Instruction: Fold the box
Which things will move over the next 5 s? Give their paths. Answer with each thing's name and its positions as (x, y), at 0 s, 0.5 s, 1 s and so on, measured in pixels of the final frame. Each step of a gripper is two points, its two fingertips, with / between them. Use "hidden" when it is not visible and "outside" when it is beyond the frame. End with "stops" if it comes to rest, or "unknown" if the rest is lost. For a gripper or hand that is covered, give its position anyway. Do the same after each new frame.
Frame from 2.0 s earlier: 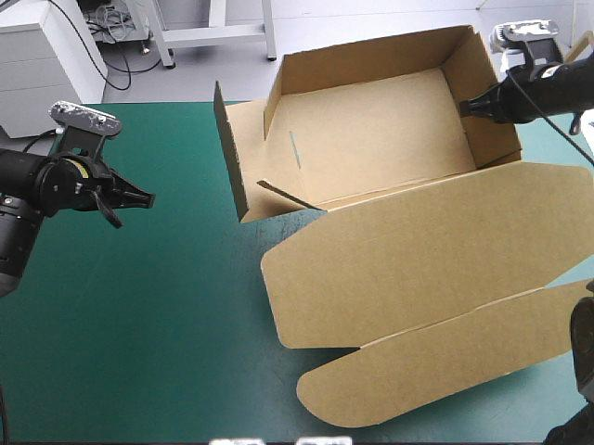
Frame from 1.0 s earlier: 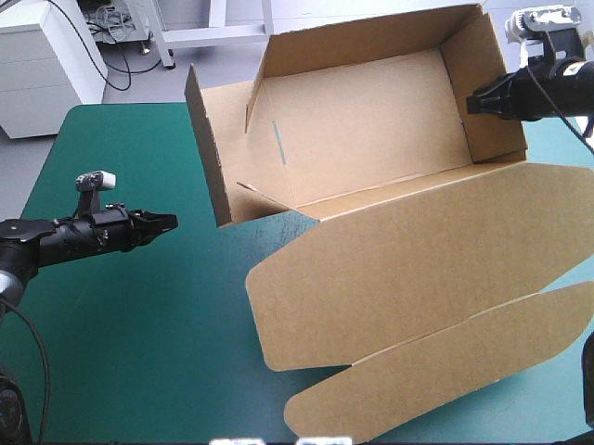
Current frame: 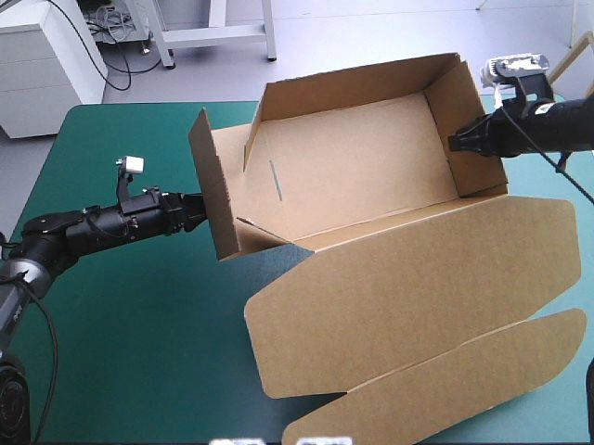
brown cardboard box: (393, 250) (371, 241) (365, 236) (365, 232) (368, 220) (364, 203) (357, 216) (350, 244) (343, 269) (340, 283) (338, 293)
left gripper: (222, 197)/(223, 203) (224, 187)/(225, 194) (228, 181)/(232, 191) (246, 173)/(254, 185) (251, 152)/(262, 157) (260, 134)/(269, 138) (260, 142)/(268, 145) (255, 163)/(262, 166) (250, 184)/(259, 186) (246, 201)/(263, 206) (239, 208)/(265, 215)
right gripper: (461, 141)/(470, 139) (421, 138)/(429, 136) (411, 135)/(420, 133) (412, 134)/(420, 132) (416, 128)/(424, 126) (421, 118)/(429, 116) (416, 128)/(424, 127) (407, 149)/(414, 148) (397, 170)/(406, 169) (381, 191)/(402, 188) (372, 201)/(400, 196)

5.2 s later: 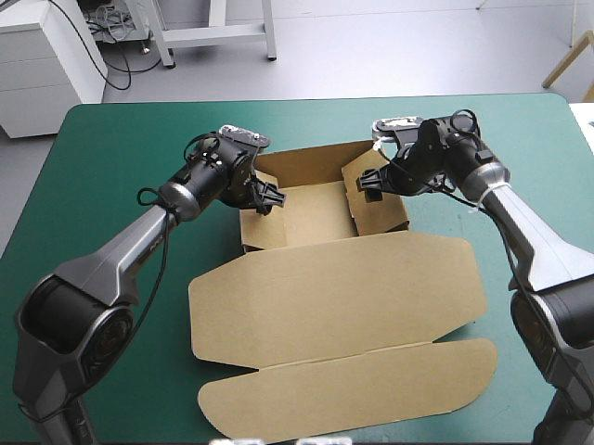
brown cardboard box: (338, 293) (338, 293) (338, 293) (338, 293) (338, 293) (340, 293) (355, 288) (461, 245) (500, 249) stops
left gripper: (236, 203)/(265, 211) (207, 170)/(240, 179) (152, 167)/(191, 180) (105, 237)/(146, 250) (85, 307)/(128, 320) (81, 311)/(125, 324) (82, 310)/(125, 323) stops
right gripper: (372, 197)/(401, 192) (393, 178)/(424, 172) (400, 173)/(432, 167) (389, 184)/(418, 178) (374, 201)/(399, 197) (381, 197)/(390, 195) (393, 189)/(400, 188) (529, 161)/(536, 162) (587, 173)/(592, 175) (583, 167)/(592, 174) (568, 163)/(579, 168)

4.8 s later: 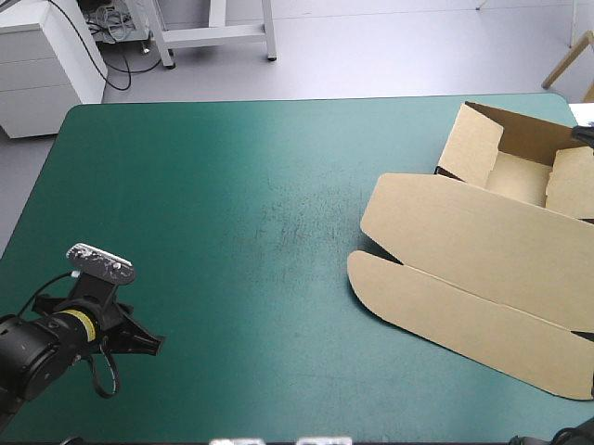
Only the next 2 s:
left gripper: (82, 304)/(127, 315) (83, 315)/(127, 327) (84, 326)/(127, 338) (70, 343)/(116, 353) (67, 341)/(112, 351)
right gripper: (588, 153)/(592, 159) (525, 185)/(548, 187) (462, 216)/(501, 214) (459, 299)/(504, 297) (479, 318)/(525, 315)

